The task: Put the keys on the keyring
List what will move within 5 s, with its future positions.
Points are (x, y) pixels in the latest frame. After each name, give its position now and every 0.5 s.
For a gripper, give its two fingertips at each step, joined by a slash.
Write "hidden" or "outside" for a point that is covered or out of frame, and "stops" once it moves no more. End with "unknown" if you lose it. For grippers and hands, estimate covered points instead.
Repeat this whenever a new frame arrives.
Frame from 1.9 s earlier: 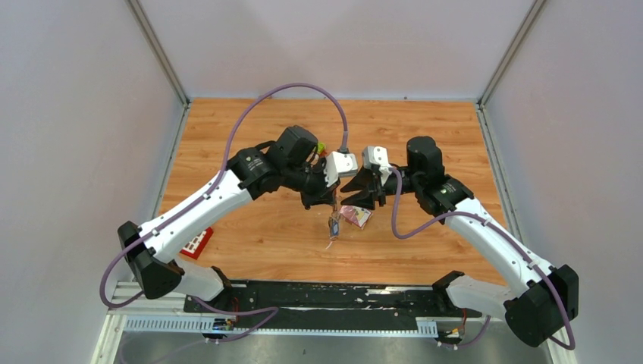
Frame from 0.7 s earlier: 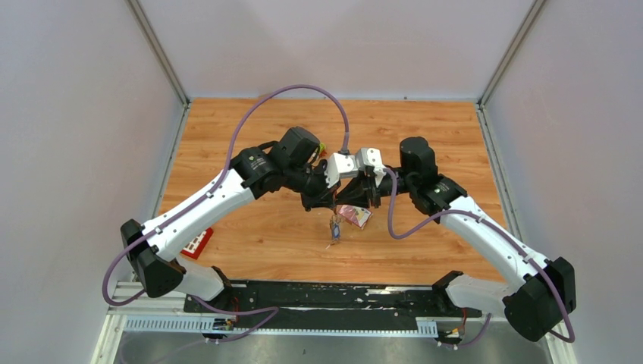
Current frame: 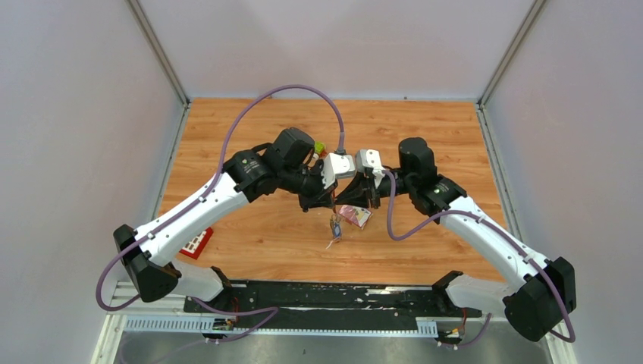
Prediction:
red-handled metal keyring with keys: (336, 214) (336, 214) (343, 207) (349, 203) (349, 202) (344, 203) stops
robot's left gripper: (333, 205)/(333, 205) (334, 200)/(335, 207) (332, 189)/(332, 201) (343, 195)/(343, 195) (341, 194)/(341, 194) (333, 189)/(333, 189) (341, 191)/(341, 191) (338, 189)/(338, 189) (336, 188)/(336, 188) (332, 186)/(332, 186) (330, 185)/(330, 185)
robot's right gripper: (335, 201)/(335, 199) (337, 200)/(337, 199) (338, 188)/(338, 187) (338, 184)/(338, 184) stops

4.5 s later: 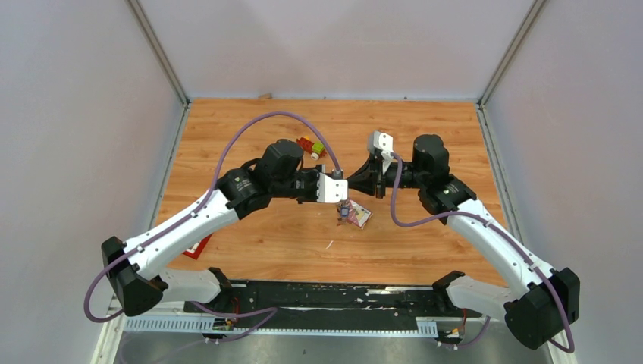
red-handled metal keyring with keys: (344, 203) (344, 204) (344, 205) (339, 204) (333, 202) (323, 196) (311, 191) (310, 195) (315, 194) (322, 189) (325, 188)
robot's left gripper: (332, 186)/(332, 186) (329, 185)/(329, 185) (326, 182)/(326, 182) (326, 181)/(326, 181) (327, 179)/(327, 179) (317, 170)/(317, 170) (287, 143)/(287, 143) (293, 154)/(293, 154) (327, 166)/(327, 166) (344, 175)/(344, 175) (357, 156)/(353, 171)
robot's right gripper: (342, 183)/(342, 182) (342, 182)/(343, 182) (342, 183)/(342, 182) (341, 184)/(342, 183) (342, 184)/(342, 182) (343, 182)/(344, 180) (350, 175)/(351, 174) (356, 173)/(357, 171) (375, 186)/(375, 185) (379, 202)/(380, 200) (379, 204)/(380, 202)

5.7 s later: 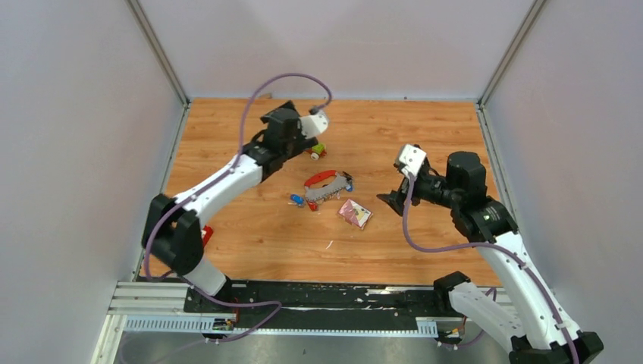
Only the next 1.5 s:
robot's left gripper: (276, 115)/(292, 138) (227, 143)/(254, 158) (218, 155)/(248, 165) (219, 158)/(249, 168)
robot's right gripper: (378, 194)/(393, 166) (388, 159)/(417, 143) (393, 160)/(423, 146) (396, 158)/(427, 144)

